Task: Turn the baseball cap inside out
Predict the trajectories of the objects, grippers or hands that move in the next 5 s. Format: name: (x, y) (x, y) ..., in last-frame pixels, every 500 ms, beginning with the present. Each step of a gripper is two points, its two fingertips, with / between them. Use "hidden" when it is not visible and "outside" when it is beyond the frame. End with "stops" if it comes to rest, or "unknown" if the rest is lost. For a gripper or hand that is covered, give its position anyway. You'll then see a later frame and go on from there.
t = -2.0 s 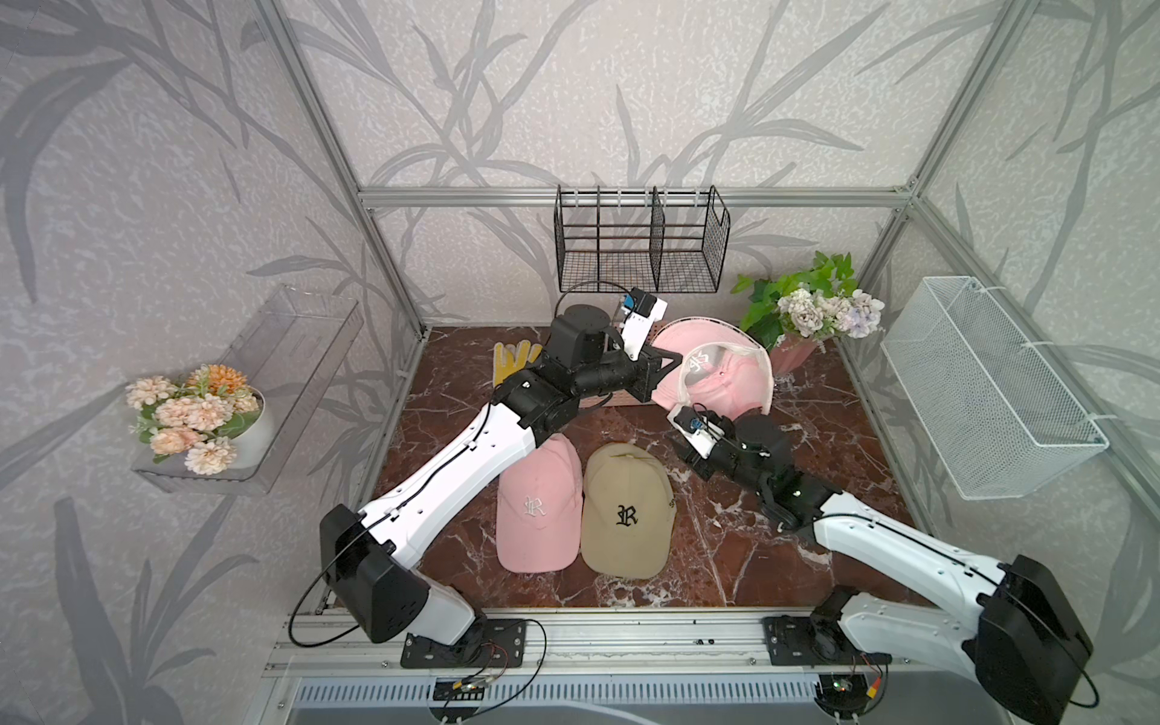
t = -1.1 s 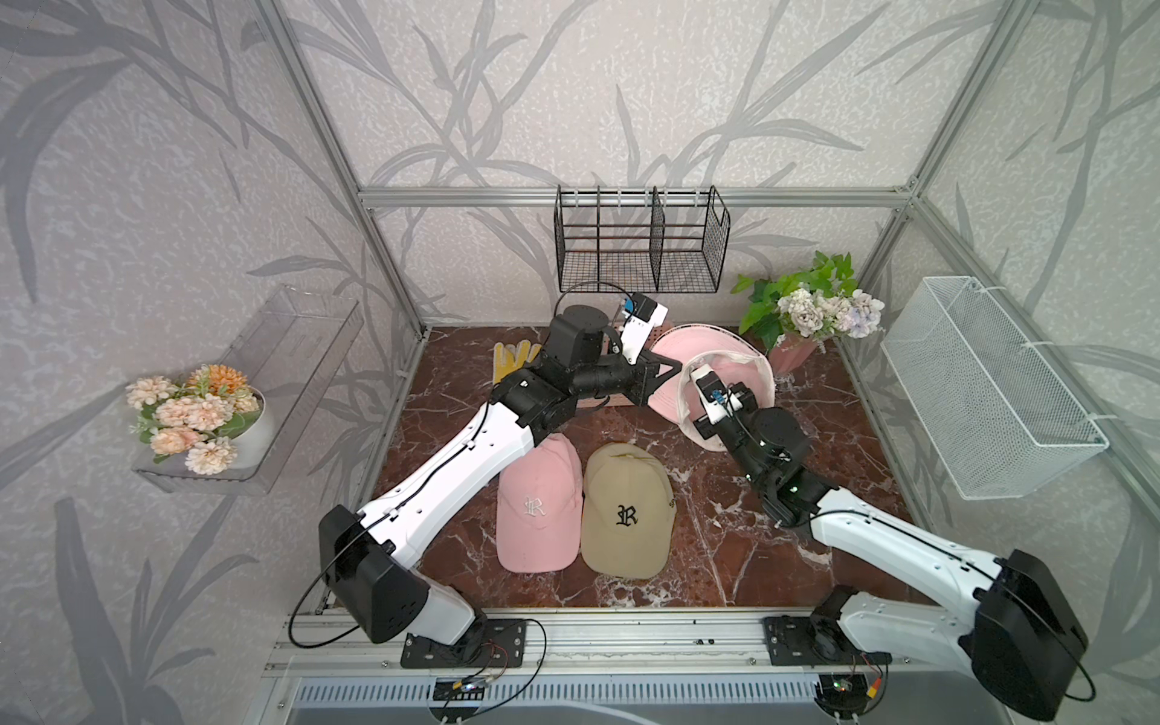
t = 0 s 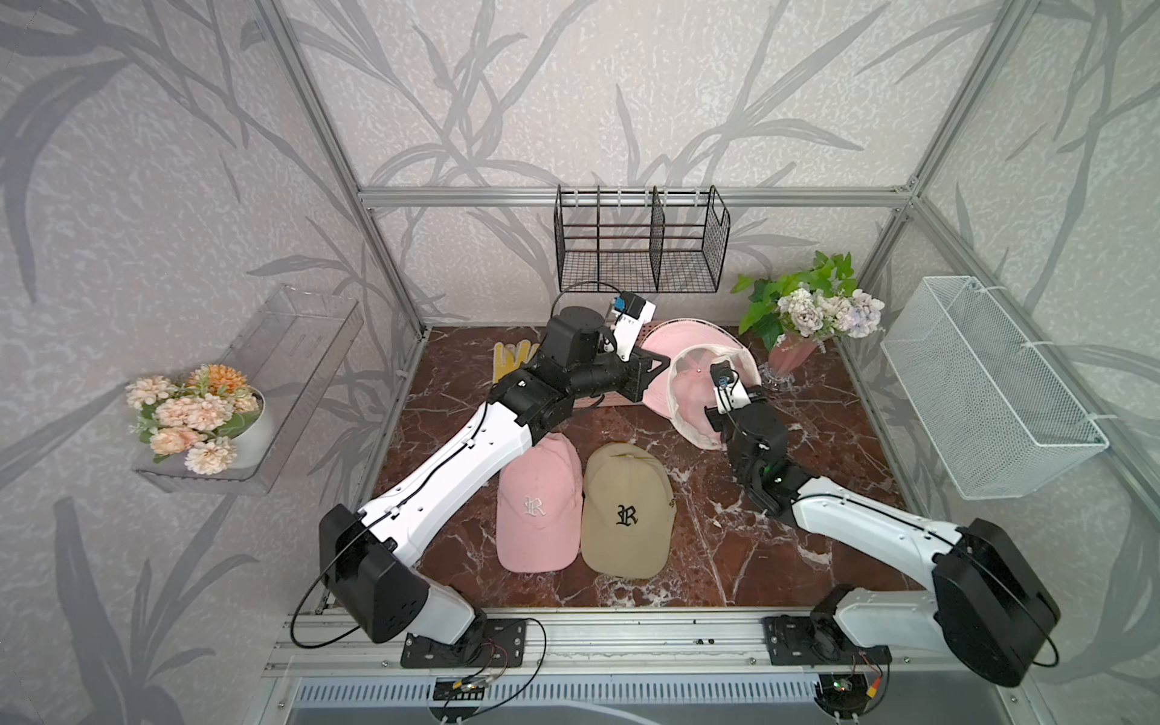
pink baseball cap: (700, 379) (703, 374) (702, 376) (710, 379) (709, 381) (707, 378) (688, 362) (690, 362) (702, 370) (712, 385) (717, 409)
robot's left gripper: (666, 361)/(669, 362) (669, 360)/(672, 361) (669, 358)/(672, 359) (670, 359)/(672, 360) (669, 358)/(672, 360) (670, 359)/(672, 360) (655, 344)/(657, 346) (661, 380)/(663, 383) (677, 386)/(679, 389) (680, 389)/(683, 394) (656, 411)/(673, 458)
robot's right gripper: (730, 373)/(731, 372) (687, 388)/(688, 387) (691, 401)/(692, 400) (734, 381)/(735, 380) (712, 381)/(725, 376) (730, 377)/(746, 374) (731, 377)/(765, 369) (757, 377)/(772, 393) (743, 372)/(747, 390) (744, 378)/(744, 380) (753, 393)/(754, 394)

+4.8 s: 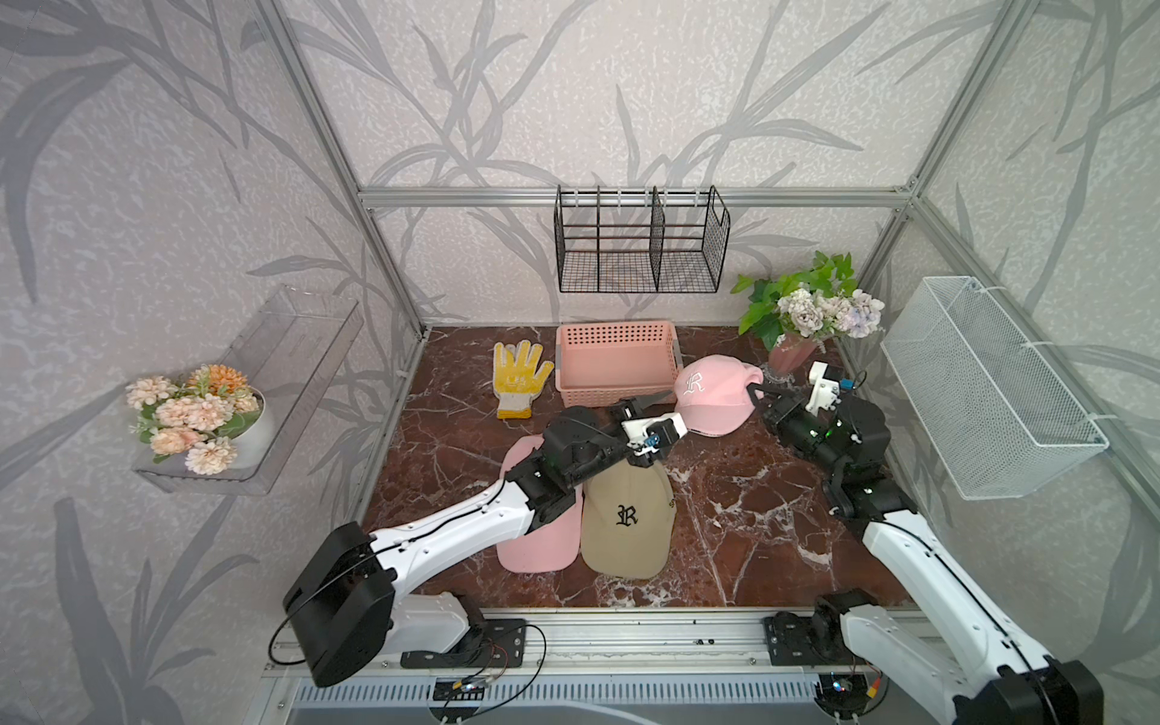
pink baseball cap: (718, 395) (716, 429) (705, 463) (705, 479) (708, 480) (707, 479) (707, 478) (714, 494) stops
robot's left gripper: (671, 394)/(684, 427) (634, 427)/(656, 474) (624, 420)/(650, 465) (624, 420)/(650, 463) (611, 411)/(643, 452) (560, 391)/(604, 412) (546, 393)/(592, 409) (546, 393)/(591, 410) (480, 393)/(532, 388) (423, 427)/(471, 409) (434, 437)/(481, 425)
robot's right gripper: (750, 385)/(751, 387) (745, 410)/(746, 410) (723, 450)/(724, 450) (730, 468)/(742, 471) (742, 467)/(763, 473) (731, 430)/(757, 430) (678, 411)/(704, 403) (679, 440)/(705, 428) (721, 406)/(754, 406) (789, 421)/(828, 432) (784, 421)/(823, 431)

